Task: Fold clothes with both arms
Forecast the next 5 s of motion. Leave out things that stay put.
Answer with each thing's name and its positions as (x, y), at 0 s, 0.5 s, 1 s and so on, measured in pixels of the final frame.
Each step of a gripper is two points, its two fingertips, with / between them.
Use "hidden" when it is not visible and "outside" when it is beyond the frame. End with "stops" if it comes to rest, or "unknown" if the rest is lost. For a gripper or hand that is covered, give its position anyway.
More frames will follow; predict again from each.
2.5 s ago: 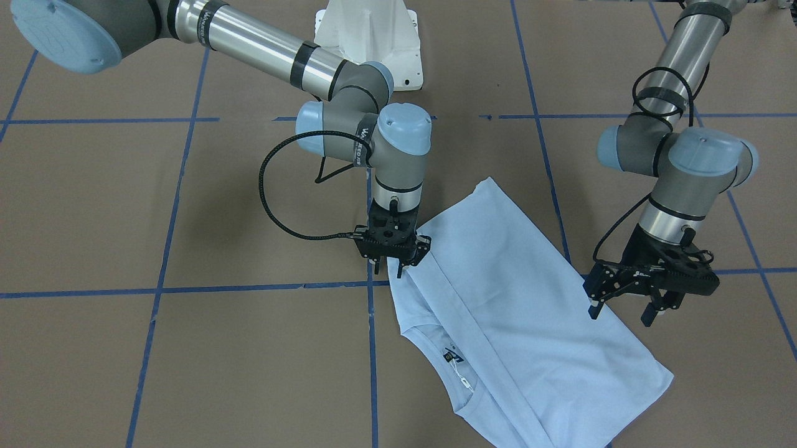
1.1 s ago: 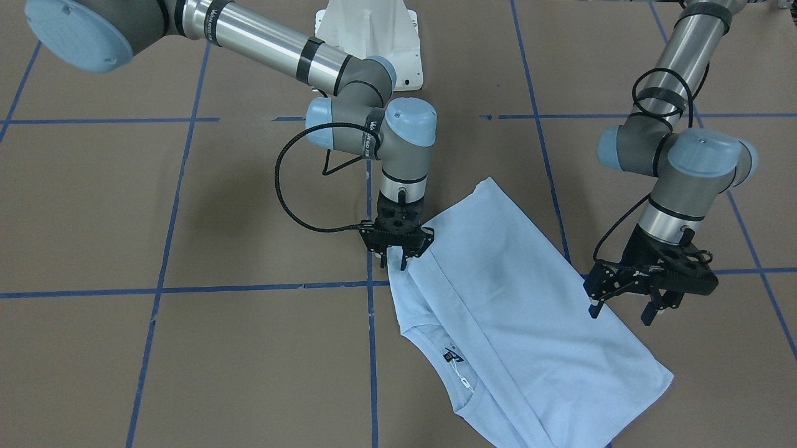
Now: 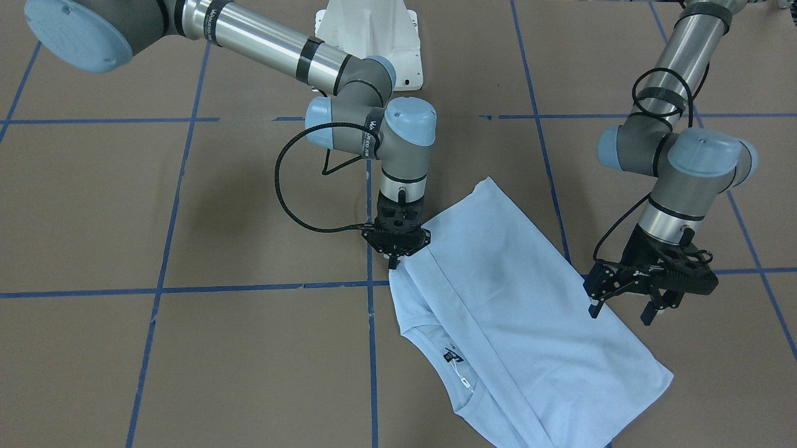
light blue T-shirt: (523, 324) (484, 308) (438, 284) (394, 251) (388, 234) (386, 228) stops
robot's right gripper: (393, 267)/(392, 267) (368, 254)/(367, 253) (323, 208)/(323, 208) (305, 153)/(304, 153) (316, 131)/(316, 131) (329, 131)/(309, 133) (349, 120)/(311, 130) (348, 123)/(317, 134) (347, 123)/(320, 135) (350, 120)/(324, 133) (352, 121)/(328, 133)

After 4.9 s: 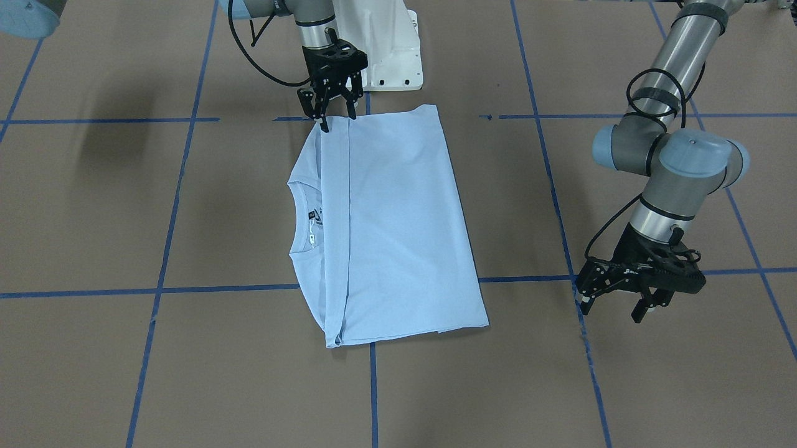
robot's right gripper: (352, 120)/(328, 132) (351, 125)/(339, 131) (350, 126)/(340, 130) (352, 124)/(343, 129) (355, 121)/(343, 127) (353, 121)/(342, 127) (350, 124)/(342, 128) (345, 128)/(345, 128) (333, 132)/(333, 133) (302, 132)/(301, 132) (296, 126)/(296, 126)

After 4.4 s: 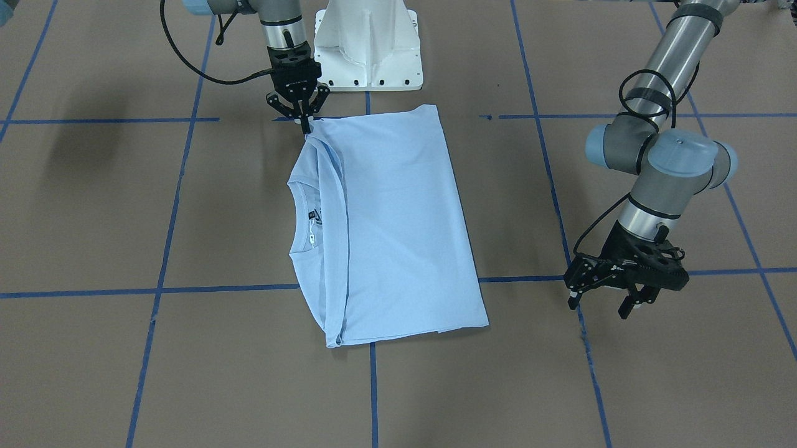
robot's left gripper: (619, 316)/(572, 307) (618, 316)/(571, 307) (617, 316)/(571, 306) (614, 315)/(567, 305) (580, 287)/(537, 278) (528, 201)/(493, 192) (486, 148)/(458, 147) (459, 130)/(441, 132) (446, 113)/(427, 116) (440, 107)/(421, 109) (437, 107)/(419, 109)
robot's right gripper: (308, 134)/(307, 134) (296, 127)/(296, 127) (298, 124)/(297, 124) (323, 118)/(297, 122) (336, 115)/(298, 124) (331, 122)/(298, 130) (317, 146)/(286, 149) (313, 153)/(282, 154) stops

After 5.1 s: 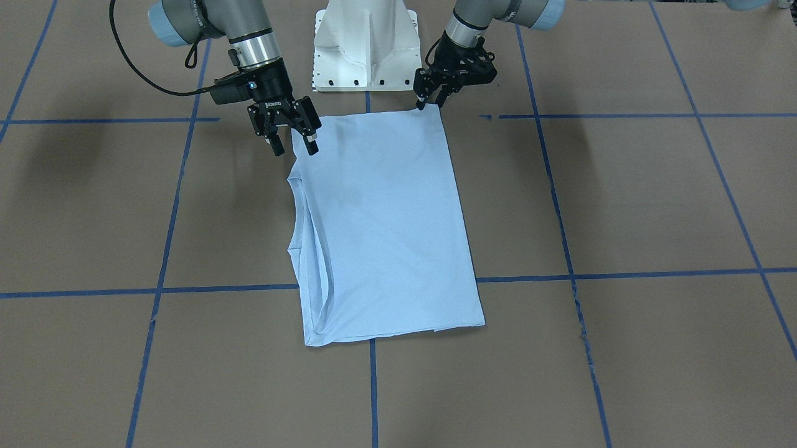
light blue T-shirt: (384, 227) (384, 227) (384, 227) (384, 227) (384, 227) (384, 227) (384, 227) (384, 227) (383, 219) (381, 208) (380, 197)
robot's left gripper: (437, 107)/(419, 109) (435, 108)/(419, 110) (425, 111)/(425, 111) (425, 112)/(425, 112) (426, 113)/(426, 114) (426, 113)/(425, 114) (425, 113)/(425, 113) (425, 113)/(425, 113) (425, 113)/(425, 113) (422, 96)/(421, 96) (423, 63)/(422, 63)
robot's right gripper: (314, 155)/(282, 156) (313, 156)/(282, 157) (318, 155)/(289, 155) (330, 145)/(305, 139) (326, 131)/(304, 123) (330, 126)/(307, 119) (334, 130)/(312, 122) (335, 132)/(320, 126) (329, 132)/(327, 131) (332, 122)/(330, 121) (327, 97)/(325, 96)

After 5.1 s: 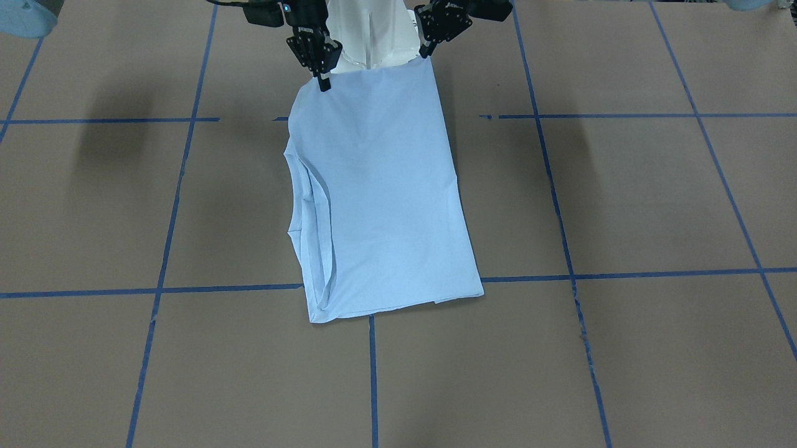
light blue T-shirt: (380, 195) (375, 156) (379, 182) (381, 201) (380, 206) (380, 209) stops
robot's left gripper: (423, 58)/(423, 58) (438, 28)/(438, 28) (440, 89)/(439, 89) (454, 150)/(453, 150) (461, 204)/(460, 204) (461, 223)/(460, 223) (460, 238)/(459, 238) (469, 241)/(446, 241) (484, 233)/(441, 231) stops
robot's right gripper: (325, 90)/(323, 90) (312, 61)/(310, 61) (322, 123)/(320, 122) (339, 201)/(336, 200) (347, 230)/(344, 229) (344, 236)/(341, 235) (344, 237)/(340, 235) (354, 241)/(329, 232) (367, 226)/(324, 220) (346, 248)/(302, 243) (297, 300)/(248, 293)

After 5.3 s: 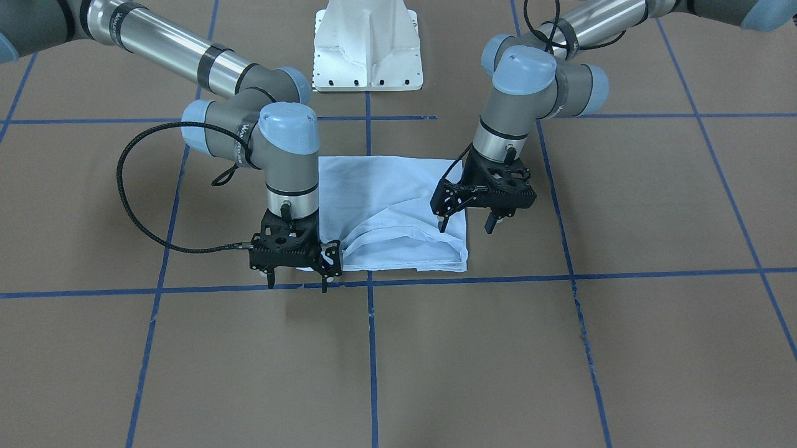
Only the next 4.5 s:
light blue T-shirt: (381, 214) (381, 214) (381, 214) (381, 214) (381, 214) (381, 214) (381, 214) (380, 215) (373, 223) (369, 229)
robot's right gripper: (323, 290)/(275, 286) (348, 262)/(304, 257) (339, 254)/(318, 252) (340, 253)/(318, 251) (343, 248)/(321, 247) (344, 245)/(323, 247) (341, 246)/(324, 248) (329, 254)/(329, 254) (300, 266)/(300, 266) (307, 265)/(290, 266)

